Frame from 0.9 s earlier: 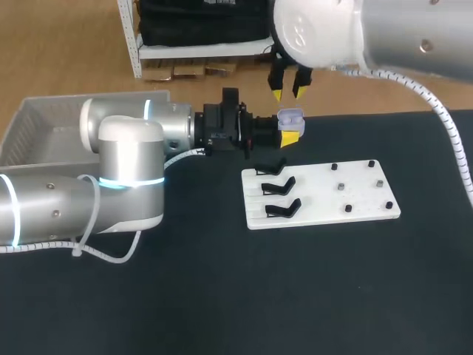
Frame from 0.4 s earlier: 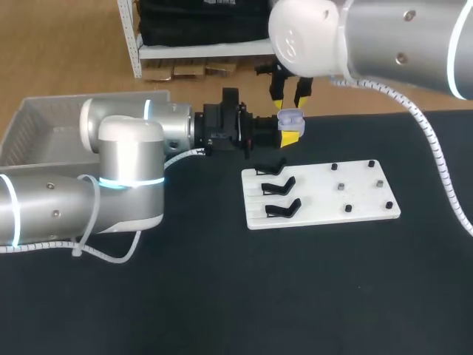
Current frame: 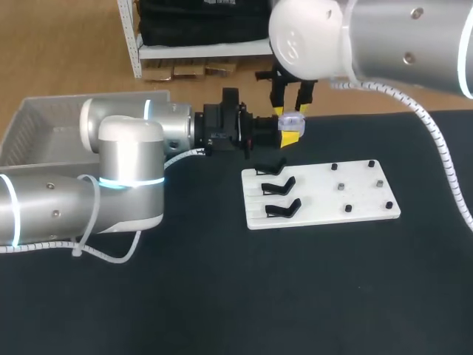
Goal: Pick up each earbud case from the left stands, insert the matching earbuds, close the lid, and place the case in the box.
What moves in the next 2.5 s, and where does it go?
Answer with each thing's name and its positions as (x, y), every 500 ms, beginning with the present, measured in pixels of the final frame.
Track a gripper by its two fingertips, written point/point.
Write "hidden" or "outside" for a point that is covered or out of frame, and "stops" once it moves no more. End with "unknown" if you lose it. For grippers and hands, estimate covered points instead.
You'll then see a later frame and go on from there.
lavender earbud case: (291, 125) (291, 126) (277, 113) (204, 98) (139, 105) (117, 119)
robot's left gripper: (297, 127)/(298, 134) (296, 127)/(298, 134) (282, 113)/(283, 121) (210, 94)/(211, 103) (131, 106)/(133, 114) (127, 125)/(130, 135)
robot's right gripper: (284, 115)/(299, 114) (294, 100)/(310, 99) (336, 103)/(359, 106) (335, 109)/(383, 115) stops

